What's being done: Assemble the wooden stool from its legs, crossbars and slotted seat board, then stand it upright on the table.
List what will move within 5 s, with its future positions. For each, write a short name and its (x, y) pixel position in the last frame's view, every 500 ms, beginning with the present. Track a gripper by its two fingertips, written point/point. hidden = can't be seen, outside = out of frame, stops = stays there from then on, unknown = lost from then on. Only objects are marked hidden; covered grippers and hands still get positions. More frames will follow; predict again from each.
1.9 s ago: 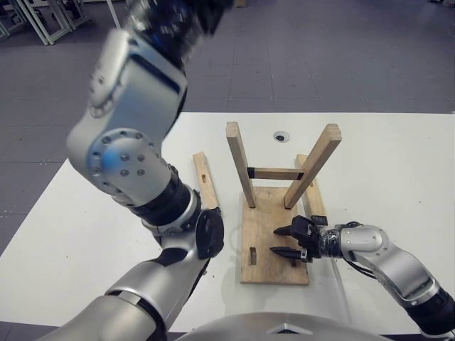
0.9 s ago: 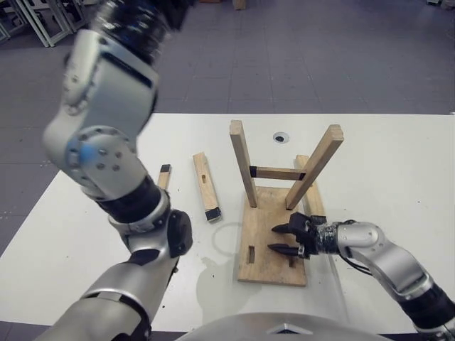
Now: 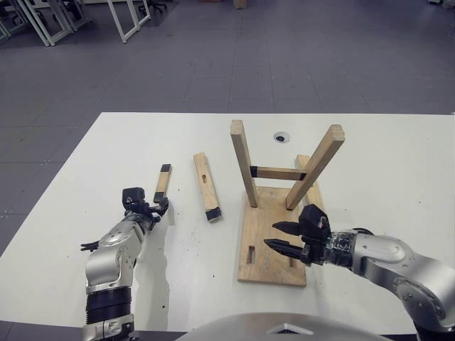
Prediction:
short wooden crossbar with black ends: (162, 183) (162, 183) (173, 180) (213, 136) (252, 91) (329, 52) (347, 110) (324, 161) (327, 164) (334, 168) (346, 180)
slotted wooden leg with black tip: (311, 190) (311, 190) (311, 190) (311, 190) (311, 190) (311, 190) (311, 190) (313, 190) (316, 189) (324, 190) (336, 202)
left gripper: (147, 197)/(167, 198) (154, 195)/(165, 194) (166, 193)/(176, 192) (199, 153)/(213, 158) (231, 113)/(250, 125) (195, 47)/(230, 58) (152, 90)/(189, 91) (163, 147)/(192, 147) (167, 151)/(195, 151) (171, 155)/(199, 155) (171, 155)/(199, 155)
right gripper: (264, 241)/(272, 225) (262, 232)/(270, 217) (255, 207)/(264, 192) (259, 144)/(269, 134) (263, 81)/(275, 76) (323, 32)/(338, 28) (344, 96)/(357, 93) (320, 150)/(330, 149) (323, 152)/(333, 150) (331, 154)/(341, 153) (343, 167)/(352, 167)

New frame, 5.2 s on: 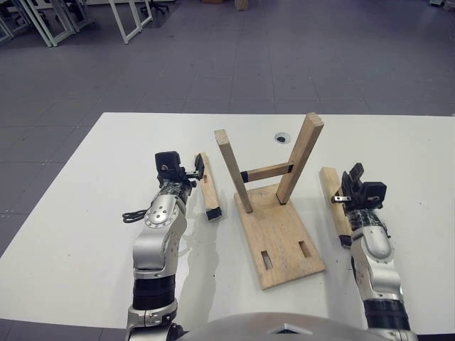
short wooden crossbar with black ends: (349, 184) (348, 187) (351, 187) (353, 187) (352, 187) (350, 186) (350, 186) (352, 186) (371, 152) (388, 98) (288, 158)
slotted wooden leg with black tip: (338, 206) (338, 210) (339, 210) (339, 210) (339, 210) (339, 210) (339, 210) (339, 210) (345, 175) (335, 124) (245, 193)
left gripper: (171, 154)/(200, 154) (172, 154)/(200, 154) (173, 155)/(202, 155) (175, 156)/(203, 156) (174, 157)/(202, 157) (174, 157)/(201, 157) (172, 157)/(201, 157) (172, 157)/(200, 157) (182, 166)/(202, 170) (215, 187)/(218, 200) (258, 197)/(265, 213)
right gripper: (345, 171)/(355, 171) (335, 192)/(353, 192) (347, 154)/(369, 155) (360, 117)/(385, 117) (358, 122)/(389, 123) (357, 127)/(394, 128) (339, 183)/(372, 181) (336, 214)/(359, 210) (344, 196)/(360, 195) (345, 156)/(357, 156) (279, 226)/(287, 214)

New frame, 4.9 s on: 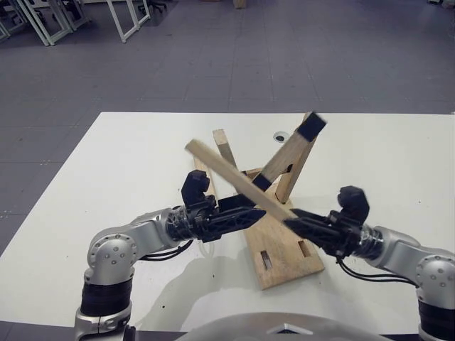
wooden stool seat with two legs and crossbar attached: (275, 205) (275, 205) (275, 205) (275, 205) (275, 198) (274, 184) (280, 181) (278, 179) (273, 175) stops
short wooden crossbar with black ends: (289, 153) (285, 180) (277, 180) (277, 191) (286, 209) (292, 210) (294, 213) (288, 210) (283, 204) stops
slotted wooden leg with black tip: (246, 188) (240, 211) (231, 203) (231, 207) (243, 219) (252, 216) (250, 212) (243, 205) (238, 202) stops
left gripper: (259, 195)/(266, 212) (255, 206)/(263, 217) (247, 200)/(256, 212) (247, 206)/(256, 220) (257, 216)/(264, 233) (264, 209)/(269, 229) (265, 207)/(268, 228) (259, 201)/(261, 224) (242, 194)/(248, 224) (214, 192)/(228, 221) (180, 190)/(214, 193)
right gripper: (283, 222)/(291, 210) (265, 245)/(271, 230) (297, 240)/(303, 228) (311, 238)/(319, 228) (304, 241)/(314, 229) (305, 246)/(317, 233) (306, 243)/(319, 229) (300, 230)/(314, 208) (285, 234)/(297, 213) (287, 233)/(300, 213) (292, 228)/(308, 211)

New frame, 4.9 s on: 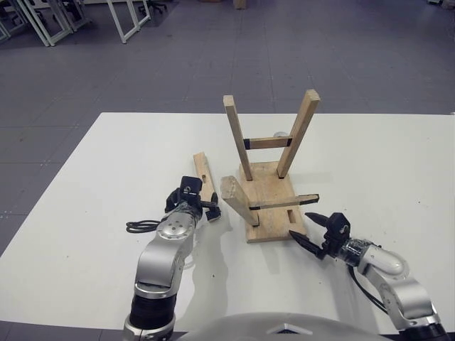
wooden stool seat with two legs and crossbar attached: (272, 174) (272, 174) (272, 174) (272, 174) (272, 174) (272, 174) (272, 174) (272, 174) (272, 174) (267, 175) (262, 177)
short wooden crossbar with black ends: (284, 202) (284, 202) (284, 202) (284, 202) (284, 202) (284, 202) (284, 202) (284, 202) (284, 202) (272, 204) (242, 202)
slotted wooden leg with black tip: (240, 201) (240, 201) (240, 201) (240, 201) (240, 201) (240, 201) (240, 201) (240, 201) (240, 201) (225, 199) (202, 185)
slotted wooden leg with black tip: (207, 186) (204, 186) (192, 164) (202, 109) (246, 81) (262, 95) (278, 109) (291, 118) (368, 116) (339, 191) (321, 194)
left gripper: (178, 188)/(215, 193) (188, 196)/(209, 197) (183, 185)/(195, 184) (182, 151)/(192, 152) (208, 137)/(218, 141) (220, 145)/(229, 150) (231, 152)/(241, 160) (240, 153)/(242, 162) (203, 143)/(211, 153) (206, 173)/(228, 182) (186, 170)/(211, 178)
right gripper: (289, 231)/(304, 213) (305, 216)/(324, 202) (319, 187)/(338, 179) (313, 138)/(326, 132) (290, 110)/(298, 102) (276, 117)/(288, 112) (263, 124)/(277, 121) (260, 125)/(275, 123) (333, 126)/(338, 121) (309, 206)/(315, 191) (289, 211)/(293, 193)

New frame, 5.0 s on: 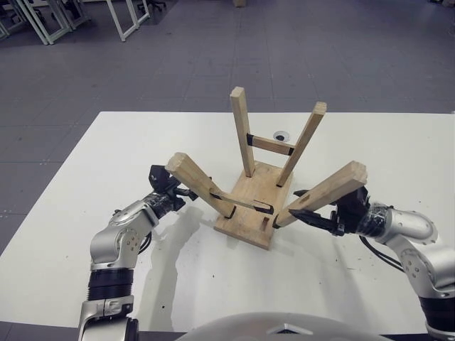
wooden stool seat with two legs and crossbar attached: (262, 177) (262, 177) (263, 176) (262, 175) (273, 168) (274, 166) (272, 165) (270, 163) (267, 165) (264, 167) (264, 168)
short wooden crossbar with black ends: (242, 202) (243, 202) (250, 203) (248, 200) (256, 189) (257, 187) (256, 186) (253, 185) (255, 188) (259, 191) (259, 193)
slotted wooden leg with black tip: (202, 185) (203, 186) (207, 189) (207, 186) (218, 174) (219, 170) (219, 169) (217, 167) (218, 172) (220, 179) (220, 182)
slotted wooden leg with black tip: (321, 194) (311, 205) (299, 208) (292, 204) (298, 196) (297, 193) (295, 191) (291, 188) (295, 188) (301, 190) (301, 191)
left gripper: (186, 170)/(211, 178) (186, 169)/(210, 176) (186, 168)/(211, 175) (173, 173)/(193, 183) (183, 50)/(228, 62) (247, 159)/(276, 163) (250, 167)/(274, 172) (252, 172)/(271, 178) (186, 139)/(211, 141) (126, 117)/(158, 117) (160, 166)/(185, 171)
right gripper: (289, 211)/(293, 193) (279, 218)/(285, 201) (272, 223)/(277, 203) (267, 220)/(274, 199) (273, 210)/(283, 192) (272, 207)/(283, 189) (271, 205)/(280, 187) (268, 202)/(277, 185) (272, 204)/(277, 186) (277, 208)/(279, 189) (277, 209)/(279, 190)

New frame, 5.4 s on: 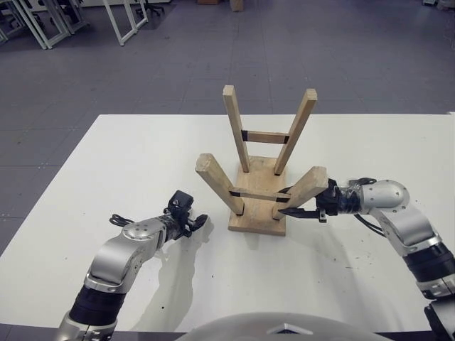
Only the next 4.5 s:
wooden stool seat with two legs and crossbar attached: (263, 168) (265, 170) (263, 169) (256, 163) (256, 163) (257, 162) (264, 160) (268, 158) (264, 158) (260, 157)
short wooden crossbar with black ends: (259, 195) (259, 195) (260, 193) (262, 183) (262, 183) (261, 182) (256, 177) (253, 173) (253, 175) (242, 172)
slotted wooden leg with black tip: (220, 184) (220, 183) (221, 182) (224, 178) (224, 178) (224, 176) (221, 165) (220, 157) (220, 160) (210, 157)
slotted wooden leg with black tip: (301, 192) (301, 195) (301, 191) (301, 175) (301, 175) (300, 175) (293, 175) (288, 175) (290, 174) (276, 175)
left gripper: (187, 205)/(207, 215) (190, 203)/(210, 213) (201, 204)/(221, 214) (210, 200)/(228, 209) (196, 198)/(217, 206) (198, 180)/(219, 186) (198, 85)/(225, 87) (202, 20)/(232, 19) (215, 72)/(241, 75) outside
right gripper: (277, 210)/(279, 191) (284, 225)/(290, 196) (294, 219)/(301, 193) (295, 174)/(308, 159) (321, 63)/(346, 60) (295, 97)/(318, 94) (297, 153)/(317, 149) (298, 197)/(315, 193) (298, 193)/(315, 190) (274, 207)/(287, 197)

